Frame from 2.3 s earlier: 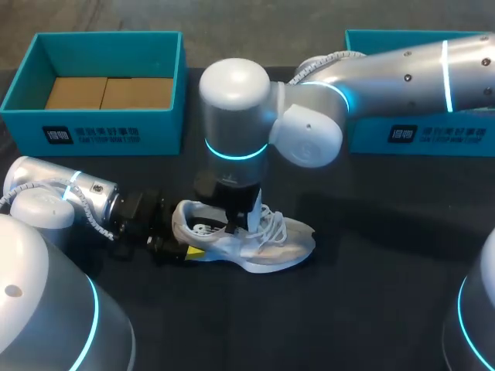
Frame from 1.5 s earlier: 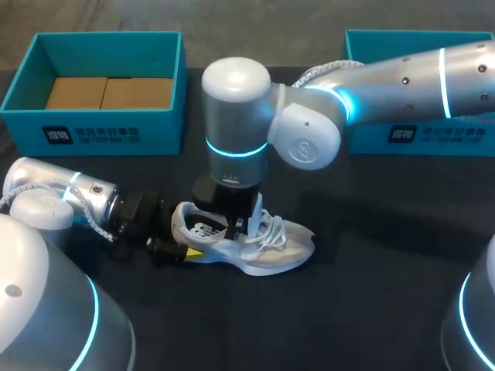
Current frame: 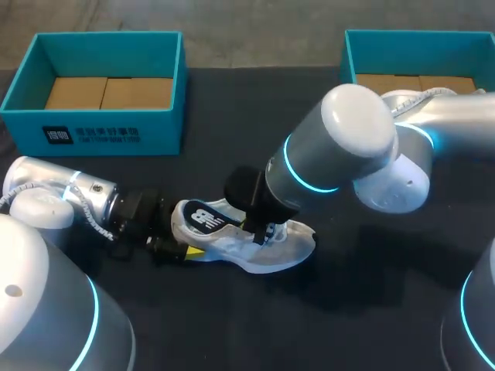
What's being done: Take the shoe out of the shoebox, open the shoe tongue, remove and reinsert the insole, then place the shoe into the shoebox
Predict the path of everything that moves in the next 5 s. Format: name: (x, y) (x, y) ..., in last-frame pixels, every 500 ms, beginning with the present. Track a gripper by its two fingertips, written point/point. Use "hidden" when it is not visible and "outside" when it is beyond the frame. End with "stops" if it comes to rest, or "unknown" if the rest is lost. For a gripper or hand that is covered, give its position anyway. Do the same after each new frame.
robot's right gripper: (245, 227)/(245, 226) (237, 228)/(241, 211) (225, 217)/(229, 200) (214, 214)/(218, 197) (208, 213)/(212, 200) (209, 212)/(212, 203) (209, 204)/(209, 204) (215, 182)/(215, 182) (222, 160)/(223, 158) (214, 183)/(221, 155) (209, 203)/(217, 171)

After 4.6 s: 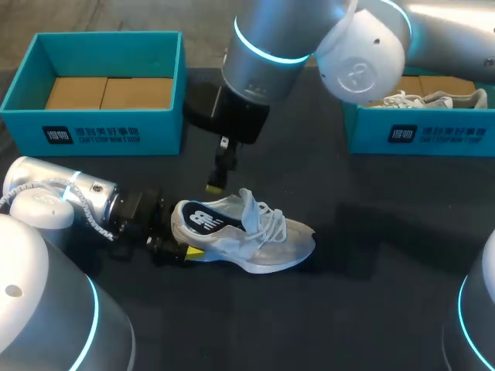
black insole: (239, 231) (239, 231) (239, 231) (239, 231) (239, 231) (239, 231) (237, 228) (226, 218) (216, 205) (211, 187) (219, 149)
robot's right gripper: (213, 189)/(221, 157) (207, 206)/(216, 174) (199, 216)/(209, 188) (197, 218)/(204, 200) (201, 225)/(207, 211) (207, 228)/(213, 216) (210, 223)/(211, 221) (199, 208)/(199, 207) (190, 187)/(191, 186) (183, 163)/(183, 162) (193, 128)/(193, 126)

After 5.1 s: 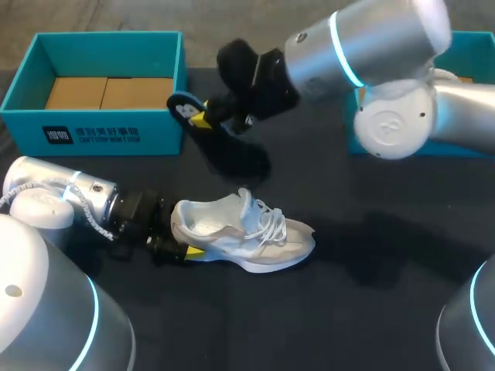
black insole: (221, 140) (224, 127) (228, 106) (245, 79) (267, 70) (284, 64) (311, 44) (331, 40) (346, 45) (362, 51) (371, 56)
robot's right gripper: (195, 119)/(196, 118) (200, 111)/(200, 110) (203, 64)/(203, 63) (226, 31)/(227, 30) (258, 16)/(259, 16) (264, 9)/(265, 9) outside outside outside outside outside

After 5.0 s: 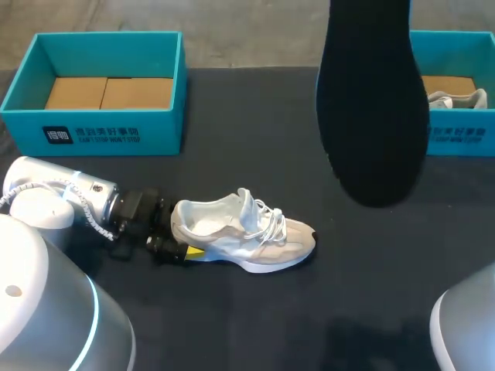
black insole: (371, 56) (362, 53) (359, 59) (355, 65) (352, 71) stops
robot's left gripper: (212, 222)/(205, 251) (212, 222)/(205, 251) (212, 222)/(205, 251) (212, 222)/(205, 251) (208, 220)/(201, 251) (197, 217)/(186, 248) (177, 211)/(166, 243) (153, 196)/(142, 229) (144, 177)/(130, 210) (164, 153)/(148, 186) (188, 153)/(172, 186)

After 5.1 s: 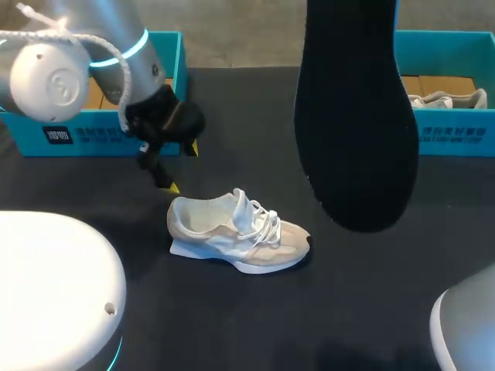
white and beige sneaker: (237, 235) (237, 235) (237, 235) (237, 235) (237, 235) (237, 235) (237, 233) (239, 231) (233, 227) (222, 224) (219, 223)
robot's left gripper: (192, 157)/(176, 189) (194, 172)/(177, 203) (197, 174)/(179, 205) (221, 169)/(203, 199) (235, 181)/(219, 210) (234, 192)/(220, 218) (227, 204)/(222, 214) (225, 209)/(224, 210) (226, 196)/(225, 197) (225, 190)/(223, 191) (232, 198)/(229, 198)

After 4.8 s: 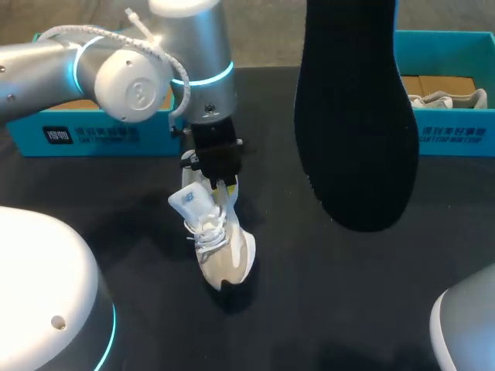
white and beige sneaker: (216, 222) (230, 225) (233, 231) (236, 232) (239, 234) stops
robot's left gripper: (227, 193)/(224, 194) (244, 201)/(241, 201) (248, 209)/(245, 209) (258, 211)/(251, 211) (289, 193)/(251, 198) (287, 155)/(246, 171) (267, 120)/(231, 148) (245, 95)/(226, 132) (228, 84)/(236, 124) (232, 83)/(245, 123) (231, 81)/(239, 122)

